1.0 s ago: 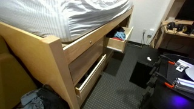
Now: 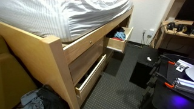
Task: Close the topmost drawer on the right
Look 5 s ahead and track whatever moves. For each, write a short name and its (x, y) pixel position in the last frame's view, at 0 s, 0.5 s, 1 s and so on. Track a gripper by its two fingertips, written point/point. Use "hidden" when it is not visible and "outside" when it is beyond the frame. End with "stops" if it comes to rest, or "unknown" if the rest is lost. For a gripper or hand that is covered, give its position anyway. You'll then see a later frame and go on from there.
gripper: outside outside outside outside/(182, 16) (182, 19)/(163, 21) (184, 24)/(165, 25) (193, 17)/(176, 17) outside/(186, 11) (180, 21)/(168, 17) (184, 37)/(171, 36) (184, 40)/(171, 40)

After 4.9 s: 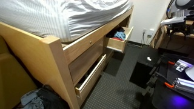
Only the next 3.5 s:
gripper: (185, 40)/(171, 40) (169, 50)/(161, 47) (158, 56)/(153, 52) (158, 55)/(153, 52) (150, 49)/(147, 45) (142, 42)/(141, 36) (141, 41)/(140, 35) (134, 47)/(132, 43)

